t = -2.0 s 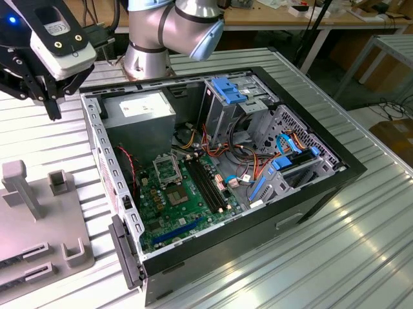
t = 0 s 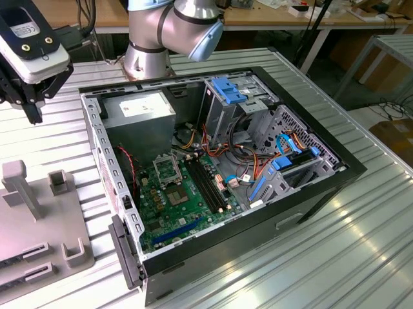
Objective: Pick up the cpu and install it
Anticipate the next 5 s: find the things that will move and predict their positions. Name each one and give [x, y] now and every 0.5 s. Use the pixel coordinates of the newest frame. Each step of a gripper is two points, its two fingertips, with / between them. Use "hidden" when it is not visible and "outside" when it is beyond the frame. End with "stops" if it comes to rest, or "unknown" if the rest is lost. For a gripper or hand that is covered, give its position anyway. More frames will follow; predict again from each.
gripper: [35, 118]/[34, 118] [31, 119]/[31, 119] [31, 119]/[30, 119] [31, 119]/[30, 119] [30, 119]/[30, 119] [24, 120]/[24, 120] [22, 121]/[22, 121] [18, 121]/[18, 121] [12, 124]/[12, 124] [7, 126]/[6, 126] [6, 126]/[5, 126]

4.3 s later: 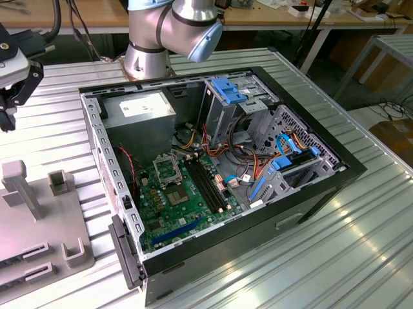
gripper: [9, 125]/[8, 125] [6, 126]/[5, 126] [5, 126]/[5, 126] [4, 127]/[3, 127] [0, 127]/outside outside outside outside outside stops

